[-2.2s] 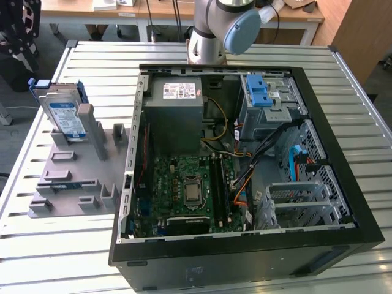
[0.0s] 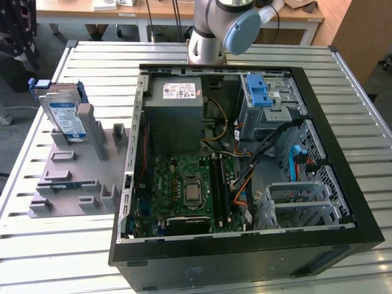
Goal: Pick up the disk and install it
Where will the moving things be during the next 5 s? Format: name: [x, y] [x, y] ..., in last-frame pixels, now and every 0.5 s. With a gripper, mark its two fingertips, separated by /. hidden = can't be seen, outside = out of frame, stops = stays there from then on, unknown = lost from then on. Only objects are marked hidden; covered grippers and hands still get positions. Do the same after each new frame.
black robot gripper: [36, 69]/[37, 56] [36, 69]/[37, 56] [34, 71]/[38, 59] [33, 73]/[39, 61] [31, 76]/[41, 63] [30, 79]/[42, 64] [30, 82]/[43, 66] [30, 84]/[44, 66] [32, 86]/[46, 66] [33, 87]/[46, 68] [34, 89]/[47, 71]

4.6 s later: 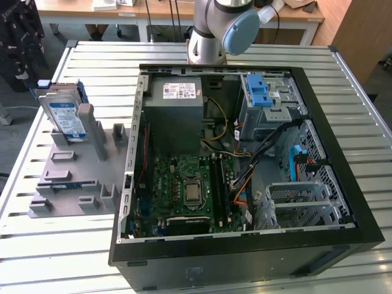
black robot gripper: [33, 88]/[47, 69] [35, 90]/[47, 71] [36, 92]/[48, 74] [38, 94]/[48, 76] [39, 96]/[49, 77] [40, 97]/[49, 79] [41, 99]/[49, 80] [42, 100]/[50, 82] [43, 101]/[50, 83] stops

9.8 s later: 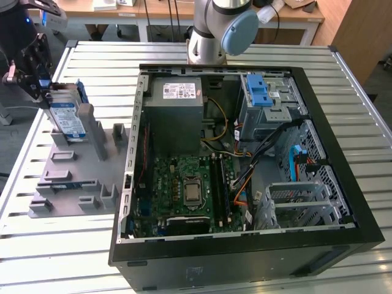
black robot gripper: [46, 108]/[53, 89] [47, 108]/[53, 90] [47, 108]/[53, 91] [48, 108]/[53, 92] [48, 108]/[53, 92] [48, 107]/[52, 92] [48, 106]/[52, 91] [47, 105]/[51, 90] [46, 104]/[51, 88] [46, 102]/[50, 87] [45, 100]/[49, 85]

